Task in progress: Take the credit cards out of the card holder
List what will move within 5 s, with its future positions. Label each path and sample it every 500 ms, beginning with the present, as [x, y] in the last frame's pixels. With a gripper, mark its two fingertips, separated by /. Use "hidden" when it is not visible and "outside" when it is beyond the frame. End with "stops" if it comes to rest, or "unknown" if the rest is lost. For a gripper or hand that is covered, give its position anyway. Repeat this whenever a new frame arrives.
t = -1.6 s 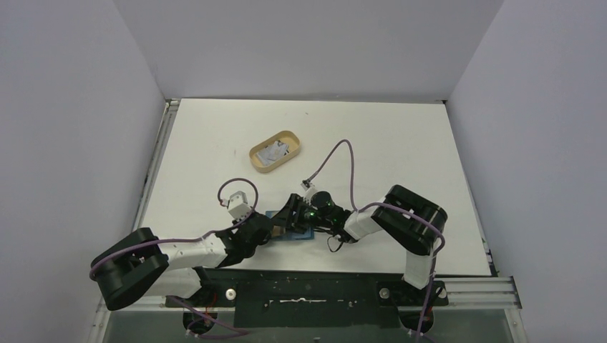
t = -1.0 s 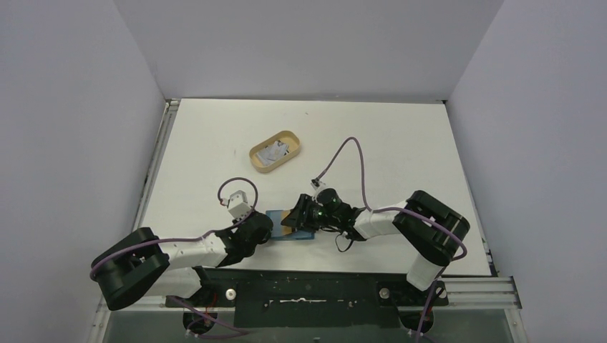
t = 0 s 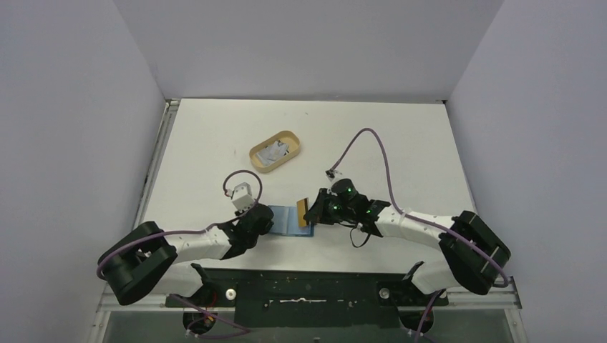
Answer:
blue card holder: [289, 221] [288, 200] [288, 183] [288, 178] [288, 178] [286, 179] [281, 183] [278, 186] [274, 189] stops
tan oval tray: [275, 152] [275, 152] [273, 151] [271, 149] [272, 149] [272, 148] [271, 148] [270, 147] [270, 147] [267, 148] [259, 153]
gold card with black stripe: [303, 213] [294, 170] [286, 138] [282, 139] [287, 125] [289, 125] [286, 129] hidden hidden hidden [259, 146]
silver patterned card: [273, 153] [272, 153] [270, 152] [267, 150] [270, 149] [270, 149] [270, 148] [269, 147] [269, 147] [265, 149] [253, 155]
robot's left gripper: [266, 213]/[266, 213] [263, 194]/[263, 194] [265, 170]/[265, 170] [267, 170]/[267, 170] [267, 169]/[267, 169] [264, 170]/[264, 170] [260, 173]/[260, 173] [255, 178]/[255, 178] [251, 180]/[251, 180] stops
robot's right gripper: [305, 217]/[305, 217] [300, 167]/[300, 167] [288, 140]/[288, 140] [284, 143]/[284, 143] [289, 133]/[289, 133] [290, 130]/[290, 130] [285, 135]/[285, 135] [292, 134]/[292, 134] [284, 138]/[284, 138] [276, 144]/[276, 144] [263, 152]/[263, 152]

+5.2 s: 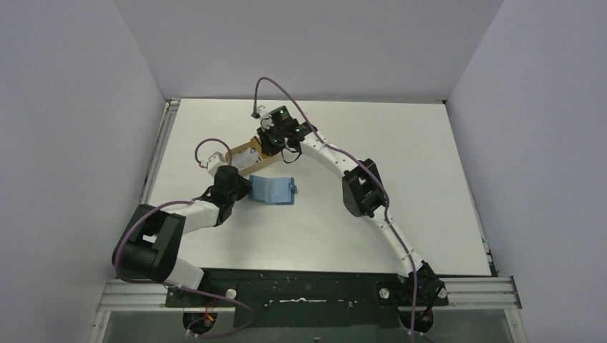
blue card holder: [272, 190] [267, 190] [263, 191] [262, 192] [255, 193] [251, 193] [250, 194] [250, 196] [260, 200] [275, 202] [289, 206]
tan oval tray: [254, 156] [251, 155] [247, 157] [237, 164] [233, 165] [235, 163] [235, 163] [238, 162] stops
gold card with black stripe: [259, 146] [262, 138] [252, 144] [242, 151] [241, 152] [252, 133] [247, 152] [248, 155] stops
silver patterned card: [248, 158] [246, 156] [242, 159] [232, 165] [229, 166] [230, 165] [230, 165] [234, 164] stops
robot's left gripper: [249, 181]/[249, 181] [243, 182]/[243, 182] [239, 185]/[239, 185] [238, 186]/[238, 186] [231, 186]/[231, 186] [227, 188]/[227, 188] [226, 187]/[226, 187] [226, 188]/[226, 188] [235, 189]/[235, 189] [255, 195]/[255, 195] [273, 177]/[273, 177]
robot's right gripper: [263, 151]/[263, 151] [267, 143]/[267, 143] [253, 149]/[253, 149] [243, 157]/[243, 157] [245, 156]/[245, 156] [255, 141]/[255, 141] [248, 156]/[249, 156] [248, 155]/[259, 151] [267, 127]/[283, 120] [271, 202]/[284, 196] [296, 200]/[314, 196]

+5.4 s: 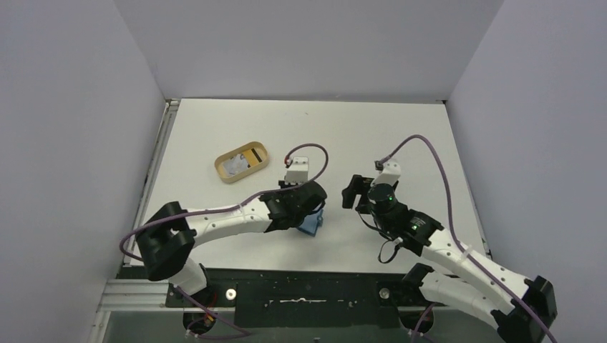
blue card holder: [305, 218] [303, 217] [294, 216] [287, 215] [284, 214] [279, 216] [281, 214] [284, 211] [287, 207] [287, 207] [279, 205]
light grey card: hidden hidden [283, 217] [278, 217] [275, 215] [270, 215] hidden hidden [282, 209] [281, 209] [273, 206]
robot's left gripper: [294, 191]/[294, 191] [294, 193]/[294, 193] [266, 210]/[266, 210] [262, 210]/[262, 210] [260, 209]/[260, 209] [257, 208]/[257, 208] [257, 207]/[257, 207] [263, 206]/[263, 206] [265, 206]/[265, 206] [265, 206]/[265, 206] [257, 204]/[257, 204]
robot's right gripper: [344, 191]/[365, 193] [333, 194]/[353, 194] [281, 199]/[295, 198] [268, 208]/[282, 213] [263, 206]/[278, 211] [259, 207]/[272, 213] [256, 210]/[272, 218] [262, 211]/[282, 219] [269, 201]/[288, 207] [264, 197]/[283, 204] [257, 195]/[272, 203]

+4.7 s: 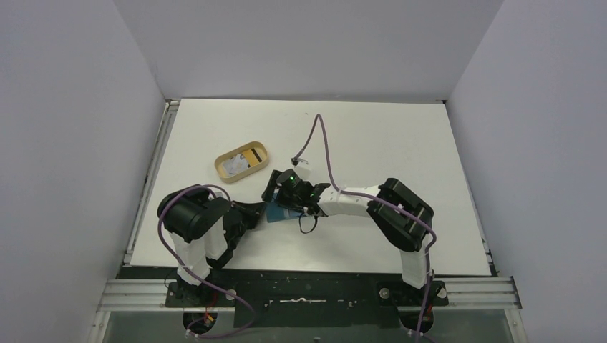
blue card holder: [286, 207] [275, 204] [275, 209] [282, 217] [290, 214] [305, 206] [305, 206] [305, 204] [302, 202] [297, 199] [295, 199]
light grey card: [281, 208] [268, 205] [267, 208] [273, 215] [282, 213] [299, 204] [299, 204] [298, 202] [297, 200] stops
robot's left gripper: [264, 206]/[264, 206] [251, 203]/[251, 203] [253, 203]/[253, 203] [260, 205]/[260, 205] [262, 206]/[262, 206] [282, 213]/[285, 210] [280, 210]/[284, 205] [282, 205]/[282, 204] [281, 204]/[281, 204] [275, 206]/[275, 206] [273, 206]/[273, 206]
robot's right gripper: [262, 197]/[281, 204] [253, 193]/[266, 201] [243, 202]/[255, 210] [251, 211]/[263, 215] [262, 210]/[272, 215] [280, 190]/[288, 196] [279, 192]/[287, 198] [279, 191]/[286, 197] [279, 191]/[285, 197] [285, 191]/[291, 198] [289, 198]/[290, 199]

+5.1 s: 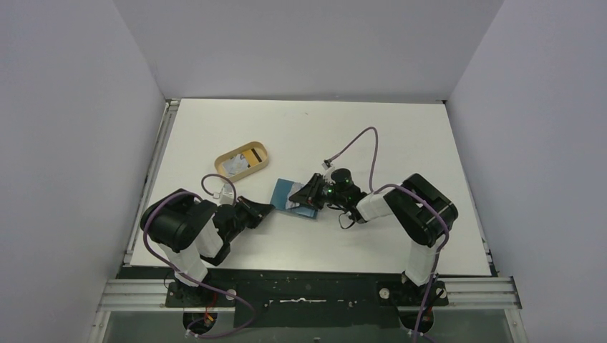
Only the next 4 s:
light grey card: [295, 196] [295, 180] [273, 143] [246, 144] [236, 161] [238, 166] stops
robot's left gripper: [273, 206]/[273, 206] [269, 208]/[269, 208] [265, 196]/[270, 192] [217, 209]/[231, 196] [210, 219]/[225, 205] [208, 220]/[225, 206] [204, 207]/[221, 194] [196, 196]/[219, 185] [195, 194]/[218, 184]
robot's right gripper: [290, 199]/[290, 200] [300, 195]/[300, 195] [271, 144]/[271, 144] [240, 147]/[240, 147] [232, 165]/[233, 166] [231, 162]/[240, 165] [243, 139]/[261, 141] [301, 166]/[325, 166] [353, 162]/[381, 166]

